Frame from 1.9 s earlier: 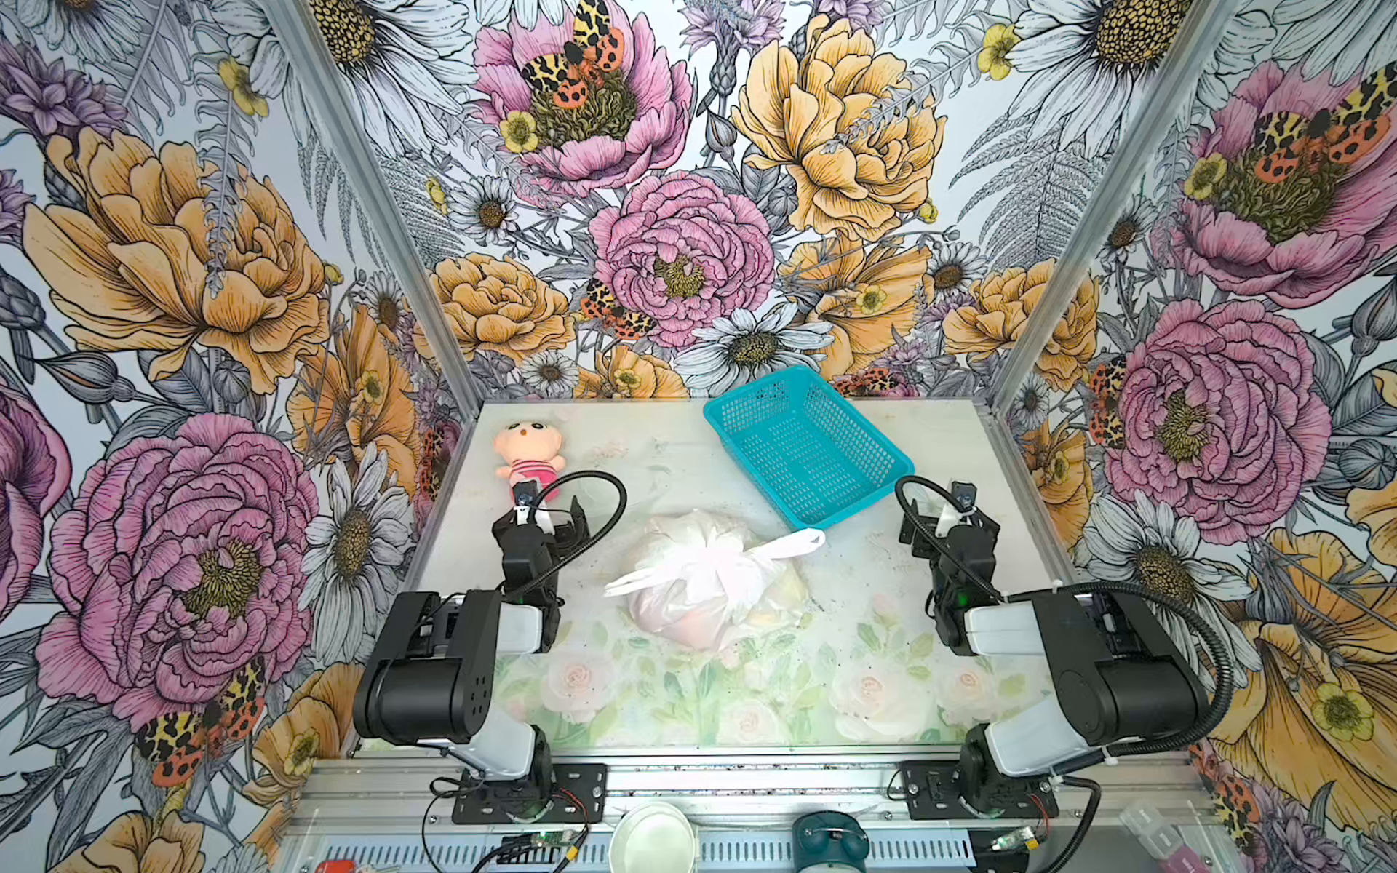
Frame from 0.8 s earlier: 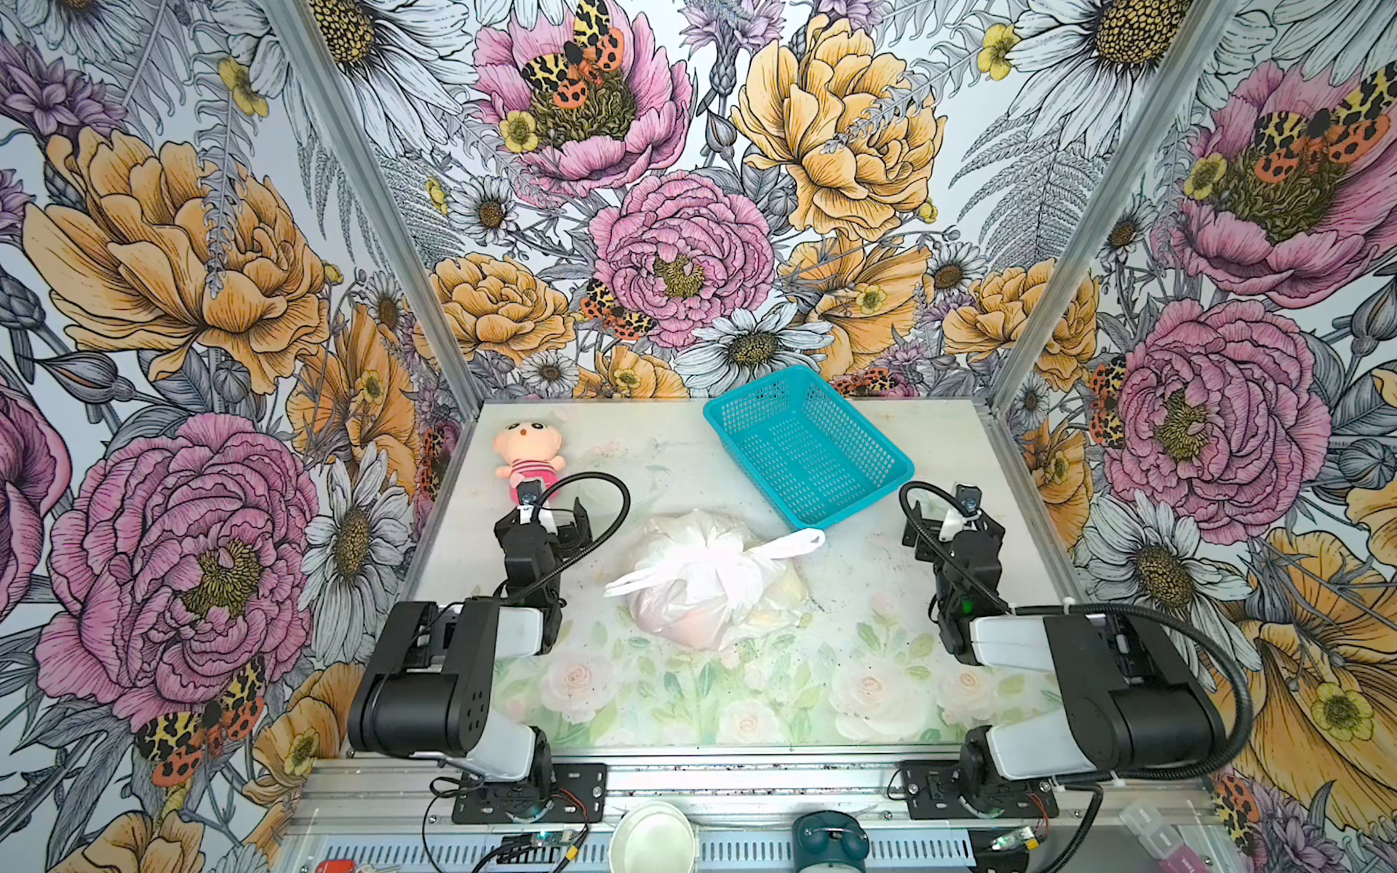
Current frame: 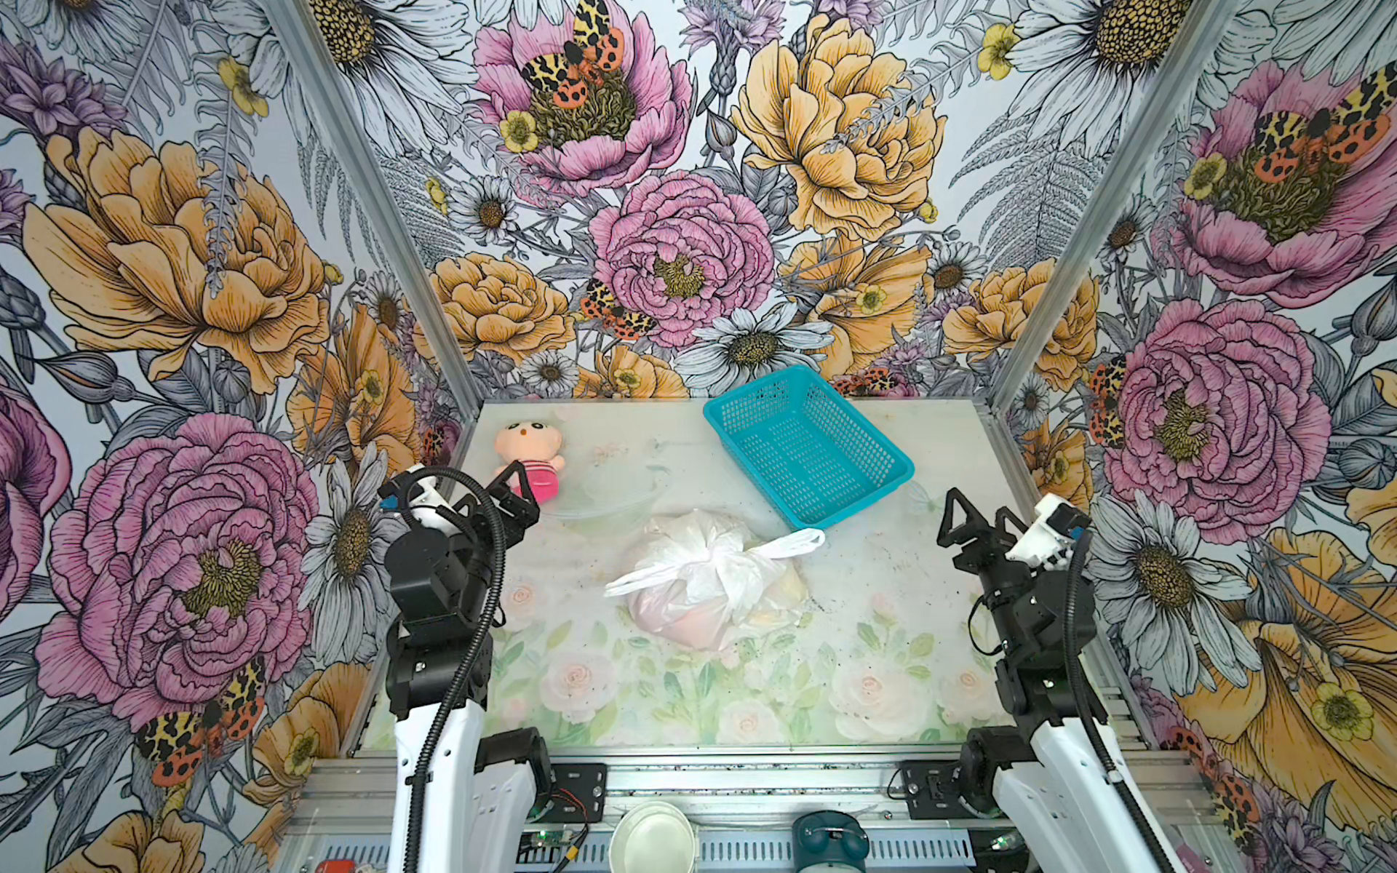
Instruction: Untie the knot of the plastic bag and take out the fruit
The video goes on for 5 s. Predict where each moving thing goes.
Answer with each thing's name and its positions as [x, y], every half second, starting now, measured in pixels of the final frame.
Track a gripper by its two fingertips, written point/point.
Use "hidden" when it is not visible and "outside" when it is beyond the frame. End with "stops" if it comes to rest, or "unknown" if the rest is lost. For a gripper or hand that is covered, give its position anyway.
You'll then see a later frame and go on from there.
robot's left gripper: [475, 495]/[521, 465] [578, 464]/[620, 443] [624, 510]/[670, 499] [662, 520]/[706, 516] [643, 525]/[690, 518] [660, 545]/[706, 537] [686, 539]/[689, 538] [670, 527]/[672, 527] [654, 521]/[656, 521] [644, 521]/[645, 520] [630, 525]/[631, 525]
robot's right gripper: [950, 491]/[996, 510] [802, 516]/[846, 502] [705, 563]/[737, 536] [720, 576]/[755, 548] [739, 568]/[740, 567] [738, 562]/[739, 561] [734, 563]/[735, 562] [736, 554]/[738, 553] [760, 547]/[761, 546] [771, 543]/[773, 542] [793, 539]/[795, 538]

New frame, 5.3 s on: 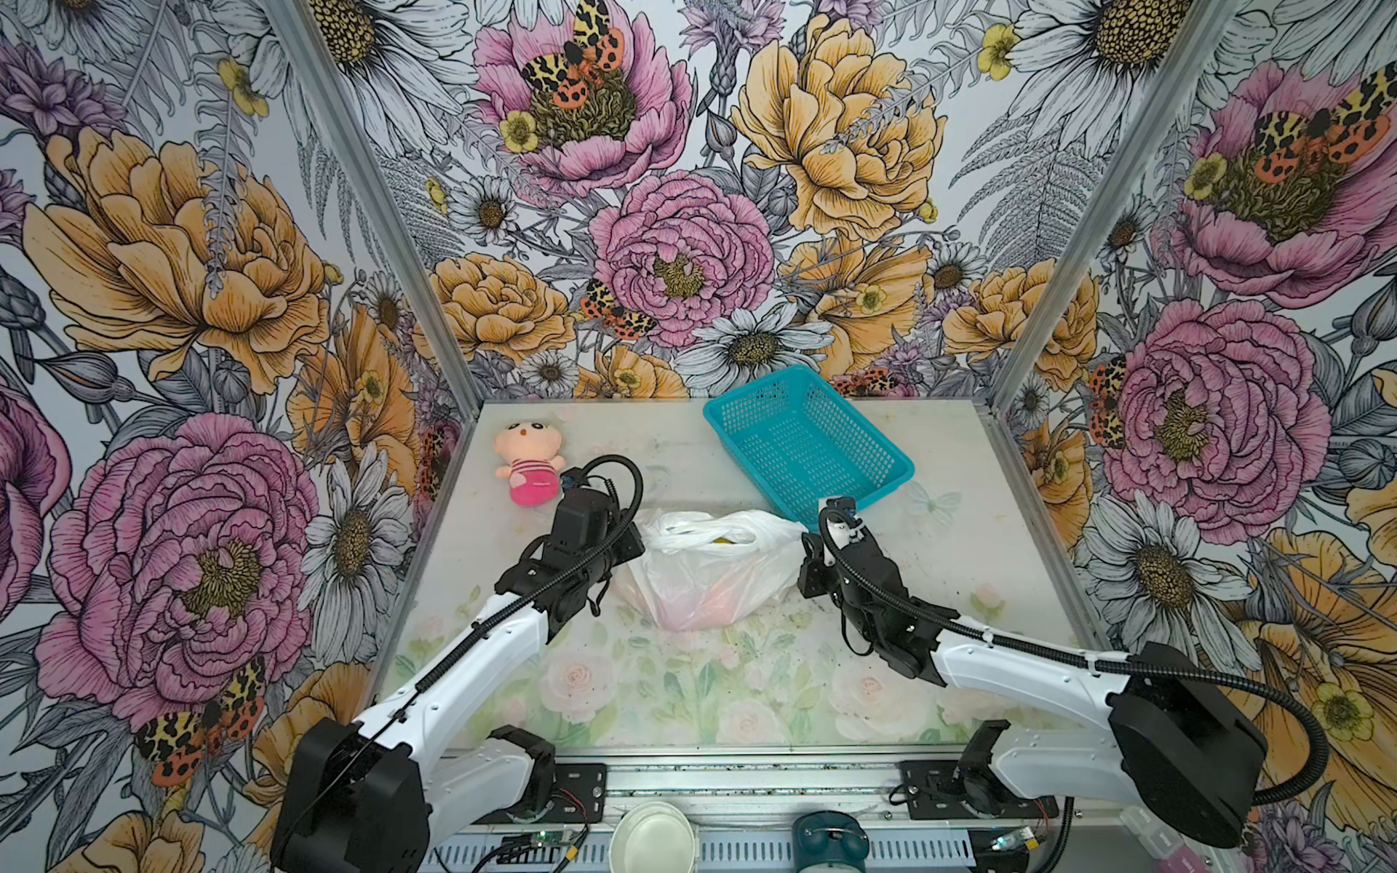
white plastic bag: [709, 570] [714, 564] [716, 564] [711, 565] [704, 565] [706, 560] [726, 546] [750, 533] [751, 525] stops
robot's left gripper: [628, 525]/[629, 524] [620, 528]/[622, 527] [618, 529]/[620, 528] [617, 529]/[618, 528] [617, 529]/[619, 528] [615, 532]/[624, 527] [617, 520]/[671, 517] [649, 515]/[711, 531] [694, 511]/[754, 541] [707, 516]/[763, 552] [697, 506]/[752, 539]
robot's right gripper: [805, 536]/[807, 536] [822, 537]/[823, 537] [830, 538]/[831, 538] [790, 528]/[831, 511] [710, 541]/[751, 499] [743, 493]/[745, 492] [806, 448]/[808, 448] [812, 448]/[813, 448] [813, 443]/[815, 443] [825, 432]/[826, 432] [827, 438]/[828, 438]

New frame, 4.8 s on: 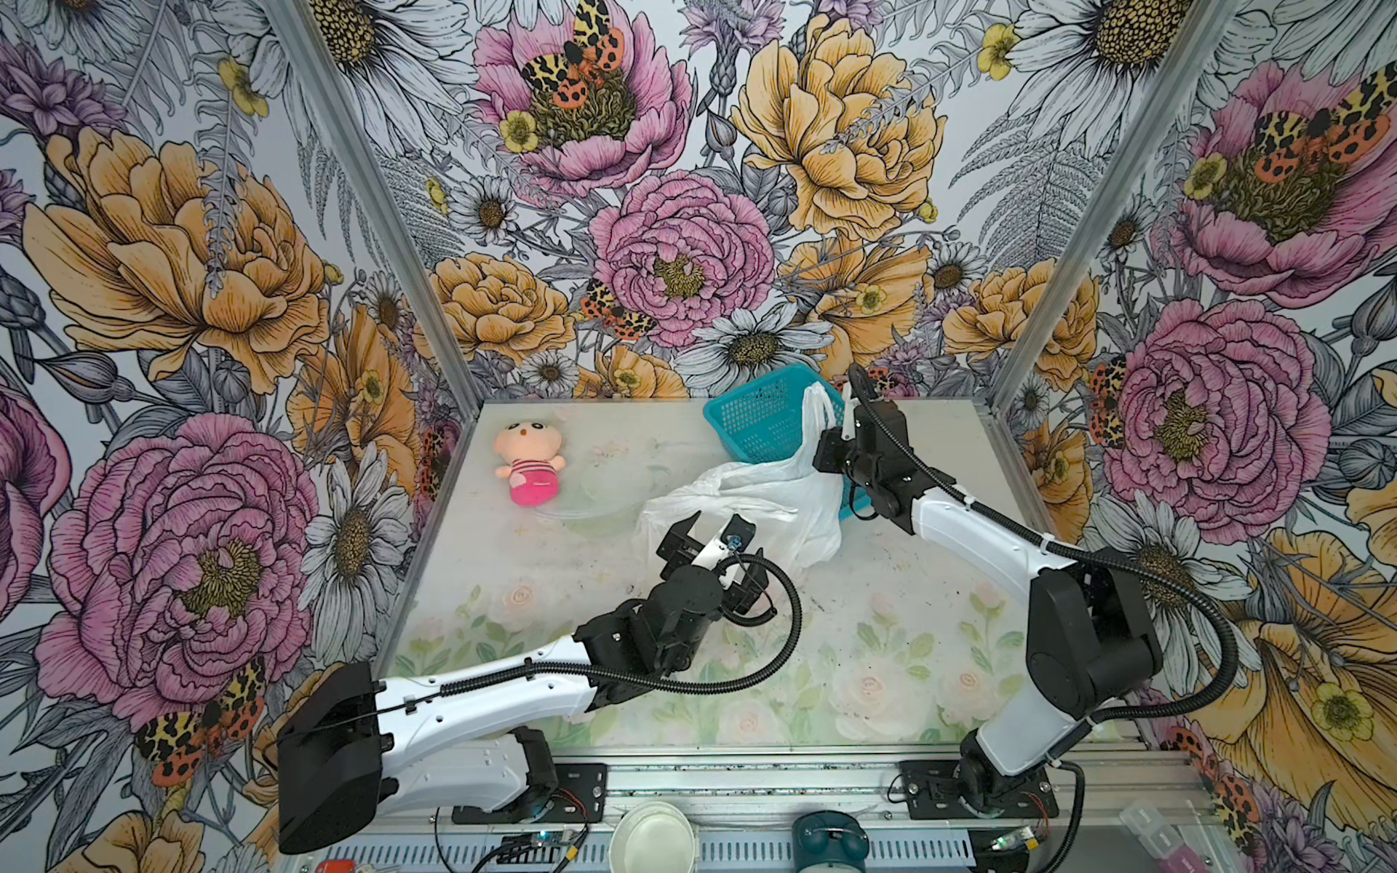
white plastic bag: [751, 513] [760, 519] [749, 537] [688, 517] [650, 474] [644, 443] [646, 500] stops
robot's left gripper: [701, 514]/[758, 550] [698, 472]/[754, 500] [687, 422]/[689, 422] [591, 418]/[593, 418] [549, 376]/[550, 375] [531, 339]/[533, 338] [569, 436]/[570, 436] [575, 483]/[576, 483] [531, 514]/[565, 504] [507, 457]/[561, 444] [603, 390]/[666, 397]
robot's right gripper: [825, 434]/[826, 434] [829, 442]/[830, 442] [828, 457]/[829, 457] [795, 452]/[796, 452] [761, 391]/[762, 391] [744, 346]/[745, 346] [742, 442]/[743, 442] [763, 449]/[798, 448] [783, 458]/[826, 452] [722, 489]/[766, 457] [742, 522]/[781, 476]

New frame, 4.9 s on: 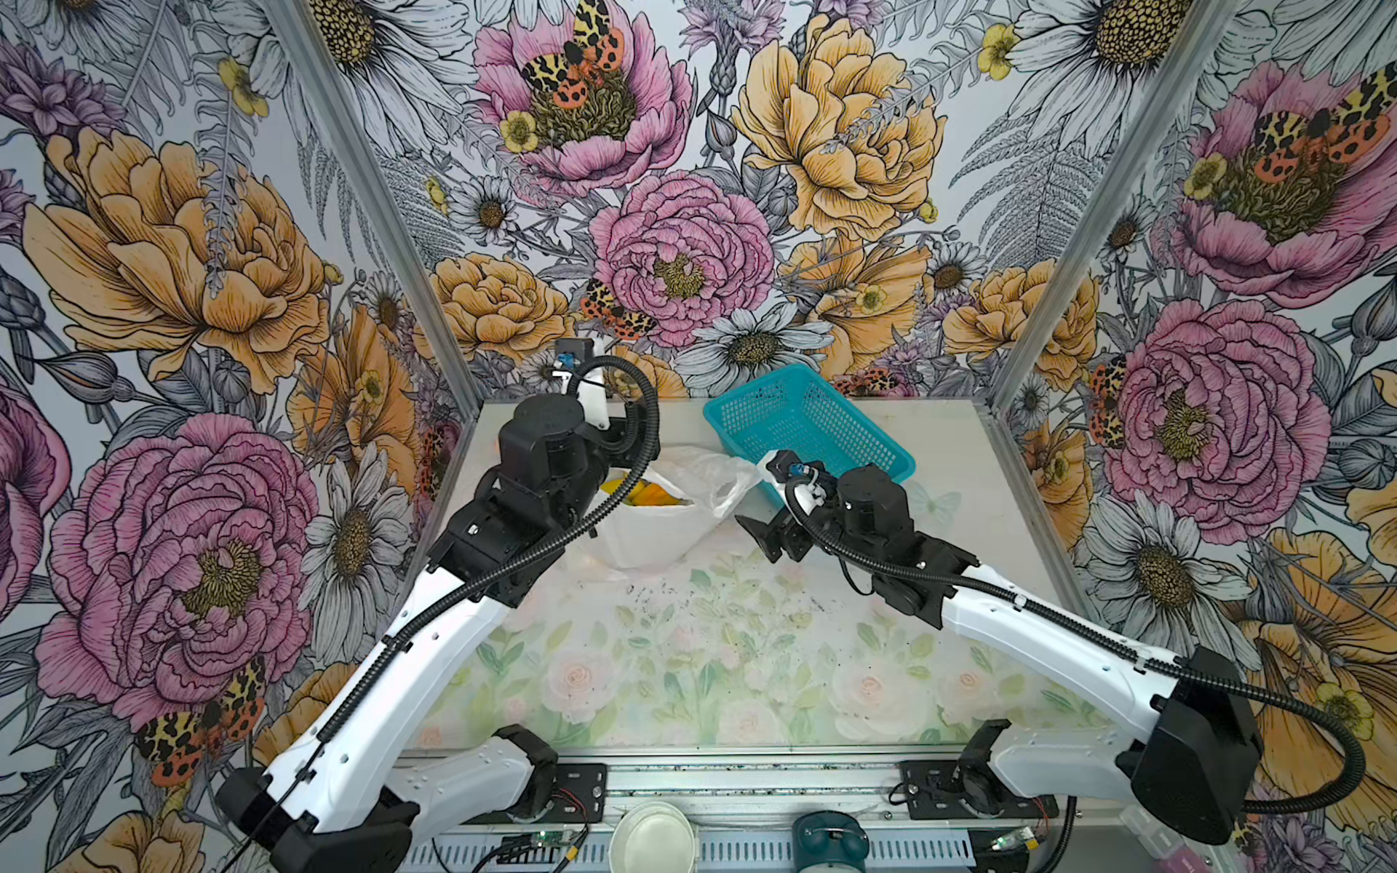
white plastic bag: [648, 504] [648, 504] [654, 500] [657, 500] [661, 500] [664, 500] [650, 495] [629, 471] [633, 479] [644, 496] [658, 511]
orange fruit: [653, 502] [653, 502] [658, 494] [666, 492] [672, 491] [674, 491] [674, 524] [668, 508] stops
yellow banana: [640, 491] [640, 491] [653, 478] [657, 476] [660, 475] [661, 474] [660, 482] hidden hidden hidden [688, 485]
robot's left gripper: [592, 390]/[654, 394] [619, 400]/[676, 413] [603, 420]/[659, 434] [624, 440]/[674, 465] [620, 428]/[658, 449] [643, 428]/[644, 428] [630, 383]/[631, 383] [610, 348]/[612, 349] [622, 347]/[623, 348] [643, 436]/[645, 437] [655, 453]/[657, 454]
robot's right gripper: [738, 516]/[778, 472] [724, 502]/[762, 458] [756, 427]/[757, 426] [792, 423]/[794, 423] [798, 425]/[799, 425] [793, 440]/[795, 440] [787, 437]/[821, 434] [772, 448]/[822, 436] [720, 479]/[766, 448] [702, 496]/[746, 458] [723, 483]/[776, 454]

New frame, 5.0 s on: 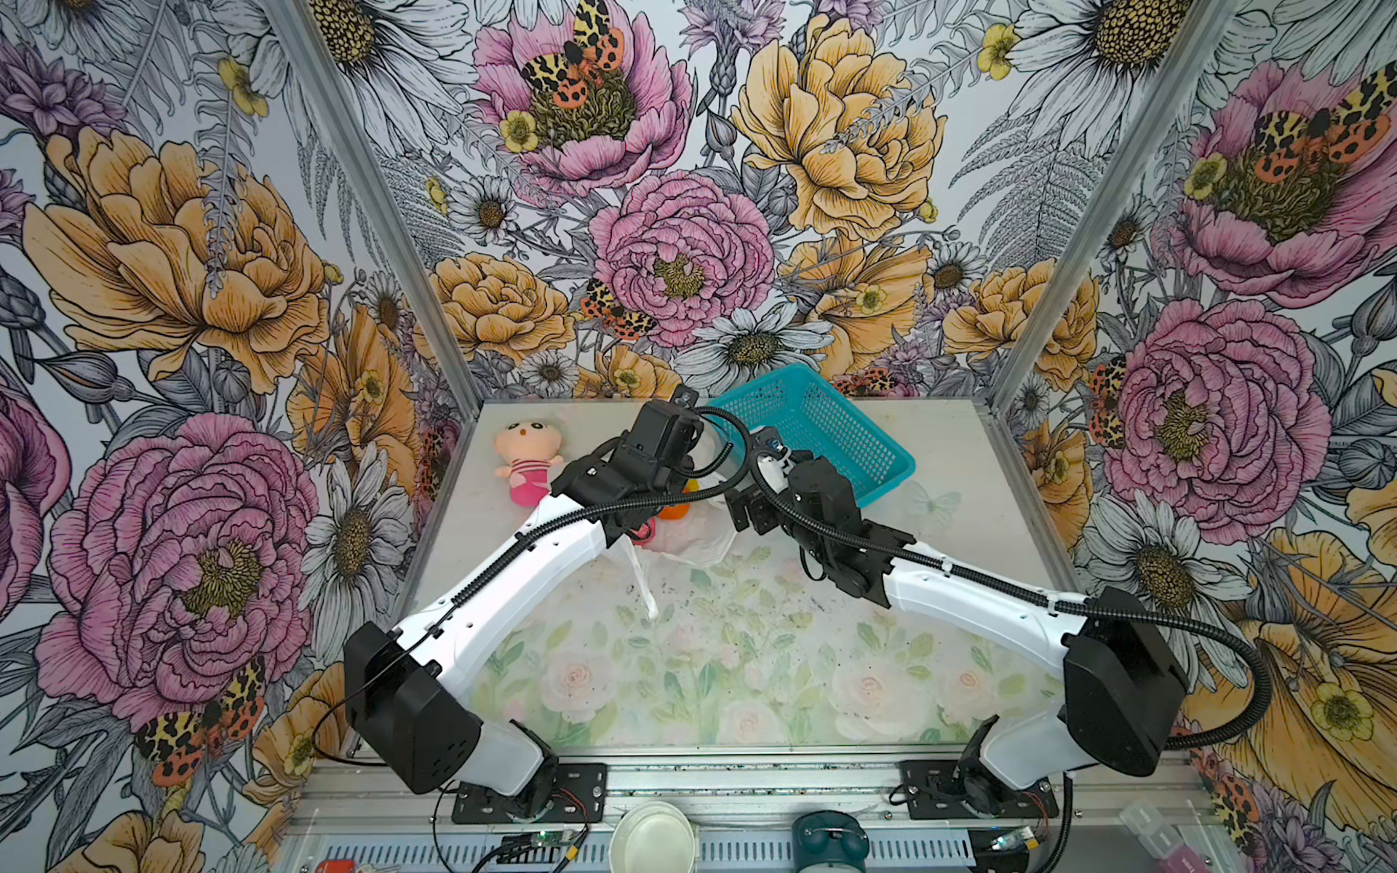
white plastic bag: [657, 511] [665, 512] [671, 512] [675, 511] [690, 521] [698, 531] [700, 538] [701, 541] [701, 541] [695, 547] [691, 548]
orange fruit: [672, 502] [678, 505] [679, 508] [678, 513] [698, 526] [709, 534] [707, 531] [703, 528] [703, 528] [701, 534] [695, 539]
yellow banana: [688, 485] [695, 486] [701, 489] [707, 493] [725, 505] [735, 514] [736, 516] [736, 517] [736, 517] [728, 521] [713, 520]
red fruit: [640, 528] [642, 533] [645, 535] [649, 533] [665, 548] [676, 556] [674, 558] stops
robot's left gripper: [655, 452]/[656, 453] [654, 457]/[657, 458] [617, 466]/[654, 481] [654, 430]/[655, 431] [651, 441]/[653, 442] [679, 502]/[681, 503] [648, 506]/[674, 512] [652, 503]/[669, 507] [658, 506]/[660, 506] stops
robot's right gripper: [722, 484]/[774, 455] [739, 474]/[745, 471] [761, 474]/[763, 473] [773, 479]/[774, 478] [779, 476]/[790, 473] [777, 506]/[818, 489] [709, 586]/[732, 559] [709, 574]/[718, 567] [705, 581]/[716, 574] [696, 597]/[710, 588] [698, 574]/[726, 561]

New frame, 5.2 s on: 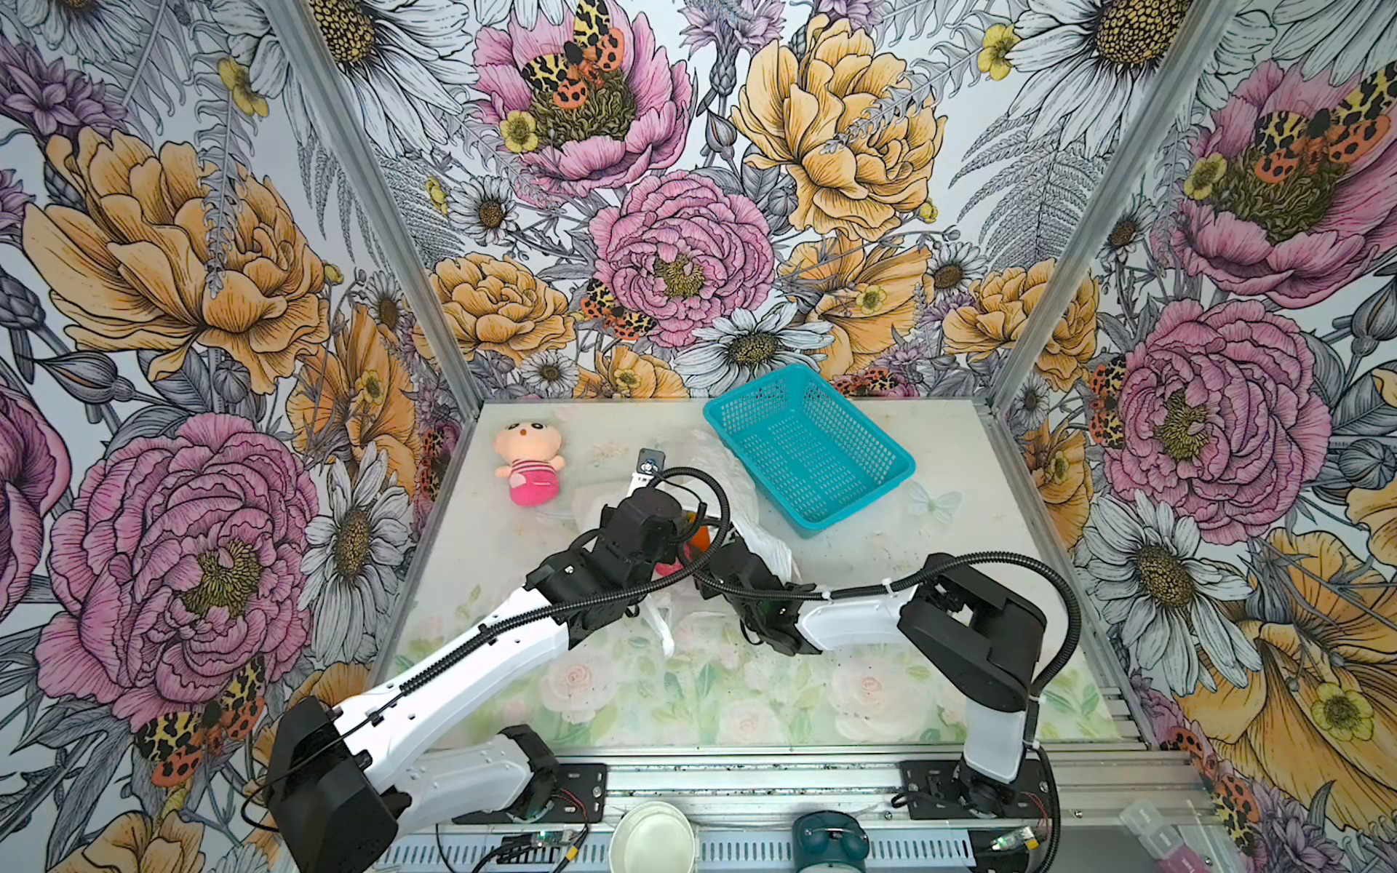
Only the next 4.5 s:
orange fruit: [692, 541] [688, 541] [688, 541] [694, 546] [690, 554] [688, 565] [700, 567] [716, 562] [748, 540] [835, 459]
robot's right gripper: [693, 545]/[724, 534] [686, 529]/[723, 520] [686, 527]/[718, 521] [695, 543]/[725, 536] [681, 561]/[711, 547] [677, 571]/[707, 555] [688, 568]/[719, 551] [702, 573]/[732, 554] [732, 545]/[764, 524] [827, 448]/[859, 451]

